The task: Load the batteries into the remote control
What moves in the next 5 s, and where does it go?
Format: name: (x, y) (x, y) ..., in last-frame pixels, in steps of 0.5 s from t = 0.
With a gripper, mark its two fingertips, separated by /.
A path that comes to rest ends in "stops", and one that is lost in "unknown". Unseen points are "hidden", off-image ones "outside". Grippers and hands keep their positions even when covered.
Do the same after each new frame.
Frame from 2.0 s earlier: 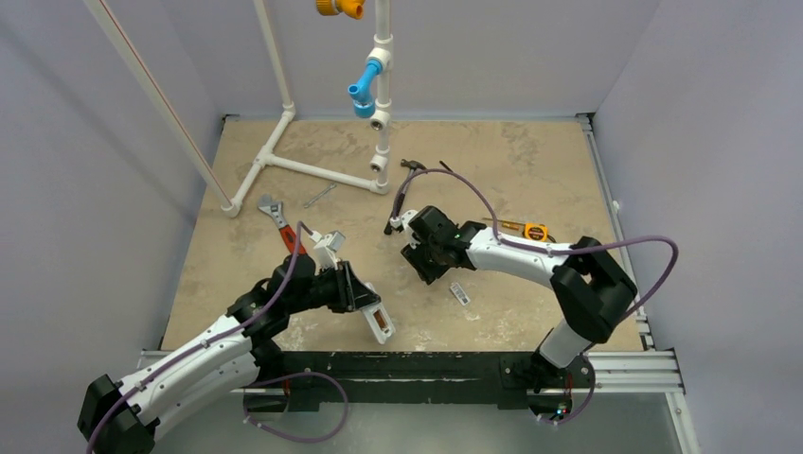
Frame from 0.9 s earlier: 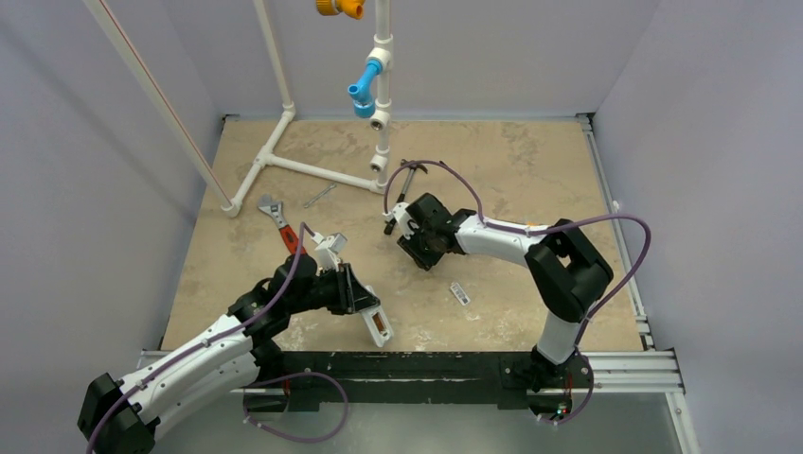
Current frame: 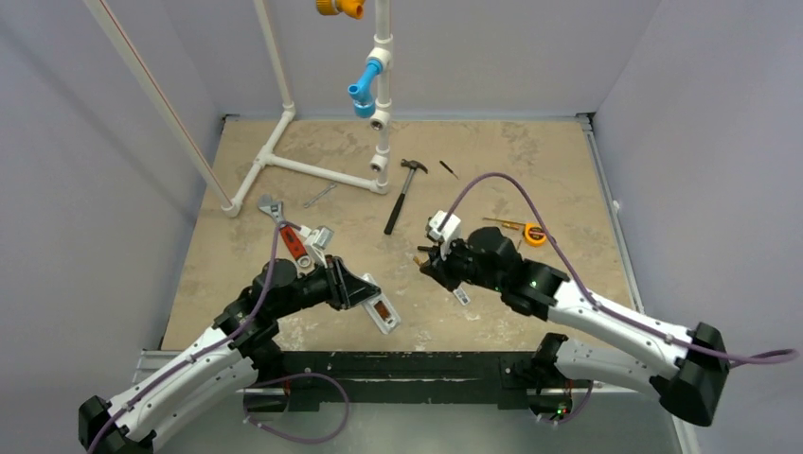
white remote control: (379, 303) (379, 298) (378, 296) (377, 299) (385, 289) (393, 281) (394, 278) stops
orange battery: (420, 260) (431, 303) (438, 330) (436, 299) (431, 255) (417, 278) hidden (403, 283) (401, 285) hidden hidden
robot's left gripper: (377, 288)/(380, 288) (376, 277)/(378, 279) (375, 279)/(376, 283) (372, 288)/(371, 294) (381, 272)/(381, 276) (389, 265)/(390, 267) (391, 262)/(391, 263) stops
robot's right gripper: (422, 266)/(422, 266) (436, 316)/(436, 316) (438, 331)/(438, 331) (435, 300)/(435, 300) (434, 258)/(434, 258) (421, 285)/(421, 285) (414, 292)/(414, 292) (409, 291)/(409, 291) (408, 291)/(408, 291) (405, 293)/(409, 289) (401, 295)/(410, 285)

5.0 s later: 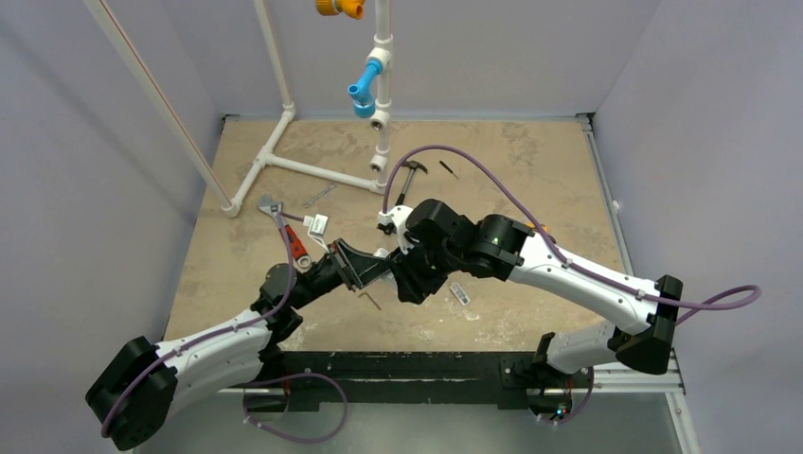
white remote control: (398, 276) (401, 279) (403, 286) (405, 293) stops
robot's left gripper: (395, 261)/(396, 262) (395, 262)/(396, 262) (398, 269)/(398, 270) (400, 277)/(401, 278) stops
robot's right gripper: (401, 295)/(410, 285) (403, 293)/(414, 279) (415, 295)/(420, 275) (430, 326)/(423, 305) (417, 324)/(409, 308) (414, 322)/(408, 309) (413, 321)/(408, 310) (413, 319)/(408, 308) (411, 318)/(408, 310) (408, 315)/(406, 311) (401, 304)/(401, 304)

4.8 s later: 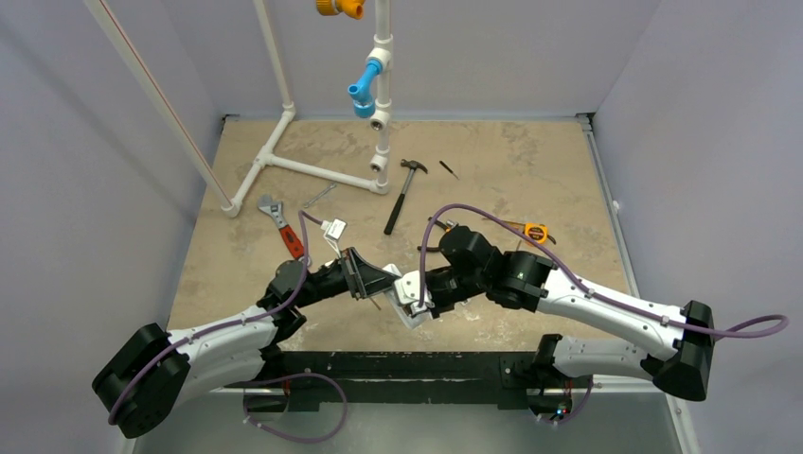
robot's right gripper: (404, 307)/(404, 307) (402, 301)/(402, 301) (437, 224)/(445, 217) (486, 217)/(497, 219) (500, 221)/(510, 226) (505, 227)/(515, 233) (507, 226)/(518, 233) (509, 221)/(521, 228) (508, 215)/(521, 223) (508, 213)/(518, 218) (505, 214)/(512, 217)

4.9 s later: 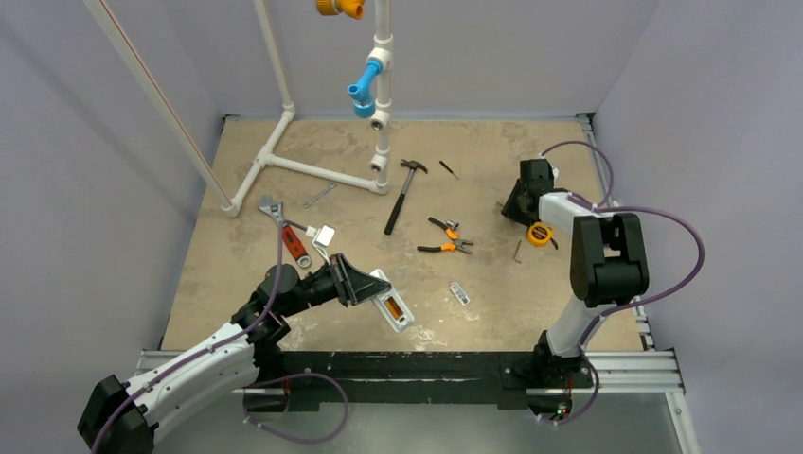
orange battery: hidden hidden (509, 213) (507, 215) (506, 218) (504, 219) (477, 226) (454, 242) (450, 256) (438, 265) (417, 291)
robot's left gripper: (388, 283)/(390, 284) (389, 284)/(390, 284) (388, 284)/(390, 285) (388, 285)/(390, 286) (389, 286)/(390, 286) (389, 286)/(390, 286) (388, 286)/(390, 286) (388, 285)/(389, 287) (387, 296)/(386, 301) (389, 289)/(389, 292) (390, 281)/(391, 283)
robot's right gripper: (505, 214)/(512, 217) (502, 212)/(517, 218) (500, 207)/(515, 211) (498, 213)/(507, 215) (499, 217)/(503, 218) (499, 217)/(500, 218) (488, 227)/(488, 227) (449, 250)/(449, 250) (449, 261)/(449, 261) (444, 262)/(444, 262) (415, 304)/(415, 304)

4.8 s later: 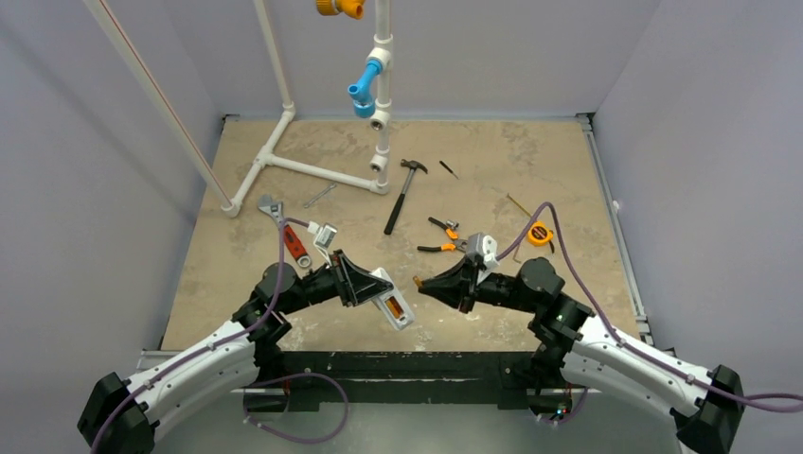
white remote control: (391, 299) (391, 298) (390, 297) (383, 297) (381, 300) (380, 299) (376, 300) (373, 301) stops
orange battery: (393, 307) (393, 306) (392, 306) (385, 306) (384, 308) (383, 306) (379, 307) (376, 308) stops
orange battery: (418, 282) (414, 308) (410, 312) (417, 260) hidden hidden hidden hidden hidden hidden hidden
robot's left gripper: (390, 282)/(392, 284) (389, 281)/(391, 283) (389, 281)/(391, 283) (382, 281)/(383, 283) (380, 283)/(382, 284) (378, 282)/(380, 283) (374, 284)/(376, 285) (369, 285)/(371, 286) stops
robot's right gripper: (420, 286)/(420, 286) (412, 321)/(412, 321) (410, 323)/(410, 323) (418, 267)/(418, 267) (438, 295)/(439, 295) (423, 293)/(436, 297) (420, 289)/(432, 280) (435, 295)/(433, 279) (438, 296)/(431, 285) (434, 294)/(426, 285) (429, 296)/(423, 290)

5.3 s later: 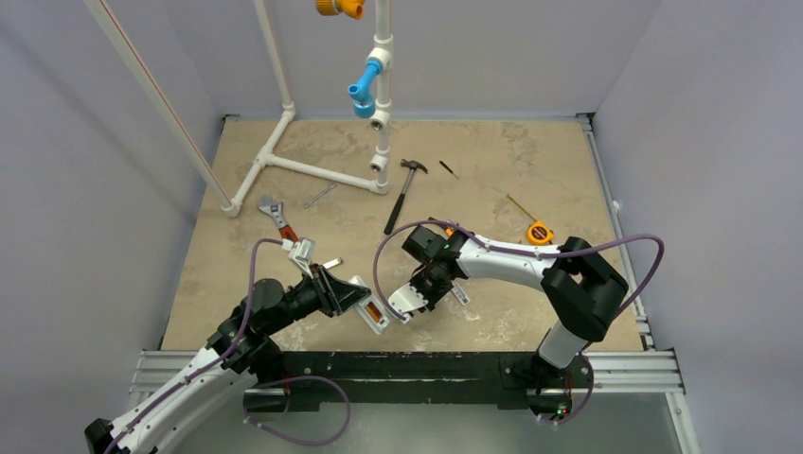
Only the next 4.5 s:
white remote control: (369, 305) (369, 304) (369, 302) (371, 294) (373, 286) stops
orange battery: (371, 312) (371, 311) (371, 309) (374, 300) (376, 291) stops
orange battery: hidden hidden (410, 276) (396, 283) (382, 291) stops
robot's left gripper: (367, 289)/(370, 290) (366, 288)/(369, 289) (365, 286)/(368, 287) (369, 273)/(371, 273) stops
robot's right gripper: (427, 295)/(425, 293) (424, 301)/(423, 300) (414, 279)/(414, 279) (392, 275)/(393, 275) (379, 294)/(379, 294) (382, 286)/(383, 285) (381, 289)/(381, 288) (380, 291)/(382, 288) (380, 293)/(384, 286) (382, 289)/(388, 279)

